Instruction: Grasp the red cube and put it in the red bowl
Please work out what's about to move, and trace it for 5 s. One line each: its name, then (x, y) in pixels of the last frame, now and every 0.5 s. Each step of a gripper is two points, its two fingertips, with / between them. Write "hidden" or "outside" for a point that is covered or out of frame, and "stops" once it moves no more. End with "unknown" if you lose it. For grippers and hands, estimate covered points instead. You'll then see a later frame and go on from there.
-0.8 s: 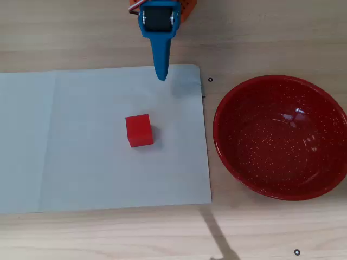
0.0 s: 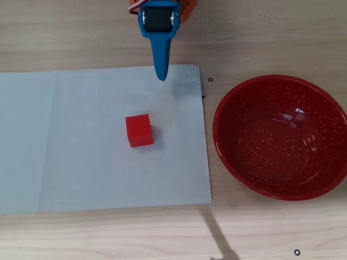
red cube: (139, 131) (139, 131) (139, 131) (139, 131) (139, 131) (139, 131) (139, 131) (139, 131) (139, 129) (139, 125) (135, 113)
blue robot gripper: (162, 80)/(162, 75) (158, 79)/(158, 75) (145, 58)/(145, 55) (137, 68)/(137, 64) (134, 110)/(135, 84) (136, 145)/(135, 102) (139, 165)/(136, 114) (142, 173)/(137, 119) (140, 156)/(137, 119) (138, 142)/(137, 118) (132, 132)/(134, 104)

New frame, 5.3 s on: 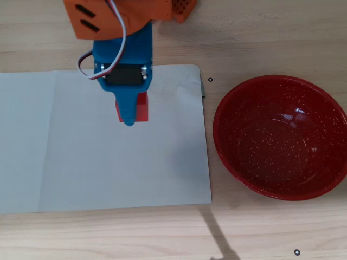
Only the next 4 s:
red cube: (132, 105) (208, 87) (280, 81) (284, 144) (285, 157) (285, 159) stops
blue robot gripper: (129, 125)/(132, 95) (211, 111)/(202, 76) (291, 104)/(269, 72) (309, 136)/(266, 103) (265, 115)/(232, 81) (205, 79)/(191, 45) (156, 56)/(157, 25) (155, 83)/(156, 69) (157, 82)/(157, 76)

